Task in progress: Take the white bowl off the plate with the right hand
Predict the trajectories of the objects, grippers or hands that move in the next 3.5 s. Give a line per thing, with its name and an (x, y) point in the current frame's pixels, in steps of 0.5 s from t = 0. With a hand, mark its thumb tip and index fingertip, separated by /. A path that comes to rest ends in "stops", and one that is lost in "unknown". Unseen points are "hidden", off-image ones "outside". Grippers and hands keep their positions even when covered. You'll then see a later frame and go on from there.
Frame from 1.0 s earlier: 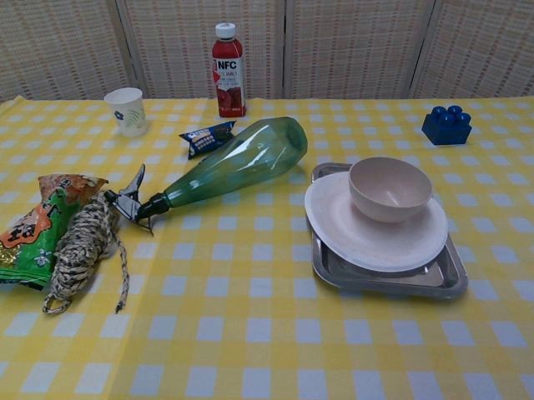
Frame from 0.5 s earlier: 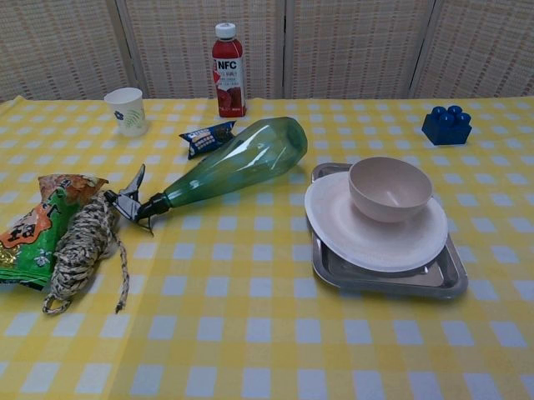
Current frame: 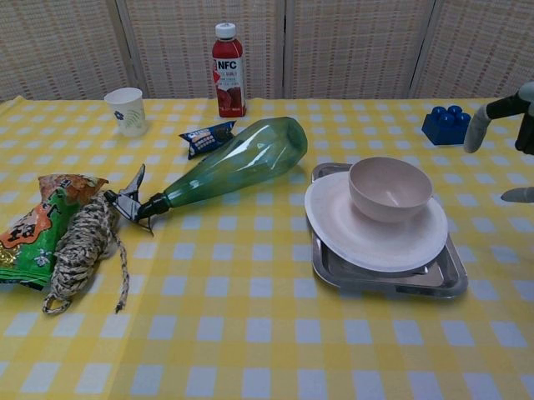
white bowl: (390, 189) (390, 189) (402, 181) (413, 133) (443, 123) (475, 157) (475, 178) (473, 182)
right robot hand: (502, 198)/(470, 150) (446, 213)/(425, 182) (414, 214)/(411, 199) (417, 169)/(420, 157) (448, 154)/(450, 141) (483, 188)/(480, 167) (500, 209)/(466, 146) outside

